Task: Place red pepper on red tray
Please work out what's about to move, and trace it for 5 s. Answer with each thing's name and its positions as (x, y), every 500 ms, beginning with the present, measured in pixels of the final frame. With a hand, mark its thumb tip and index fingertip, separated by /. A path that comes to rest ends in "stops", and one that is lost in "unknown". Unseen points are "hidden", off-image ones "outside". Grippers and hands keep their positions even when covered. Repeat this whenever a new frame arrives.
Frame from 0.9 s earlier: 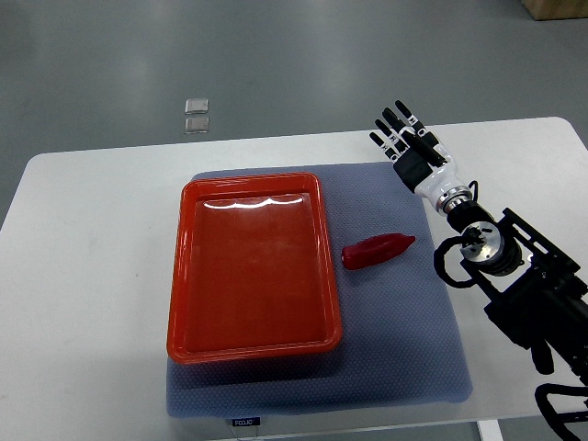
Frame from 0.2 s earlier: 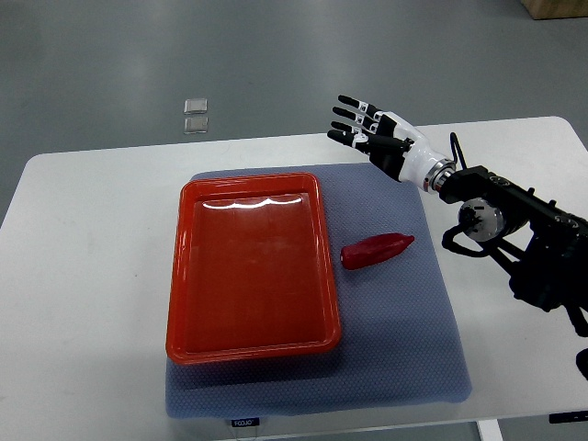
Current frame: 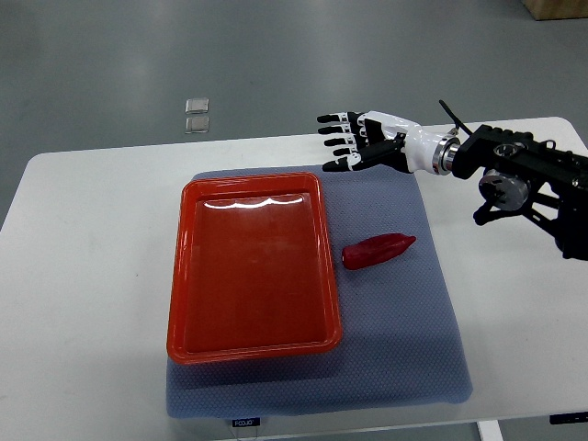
red pepper: (377, 251) (377, 251) (377, 251) (378, 252) (379, 254) (380, 243) (380, 179) (270, 200) (235, 262) stops
black and white robot hand: (323, 167)/(318, 118) (366, 238)/(323, 190) (377, 264)/(338, 213) (379, 264)/(347, 225) (381, 264)/(355, 236) (383, 251)/(362, 233) (385, 187)/(363, 170) (274, 208)/(252, 190) (235, 270)/(216, 253) (236, 272)/(216, 251) (239, 253)/(213, 208)

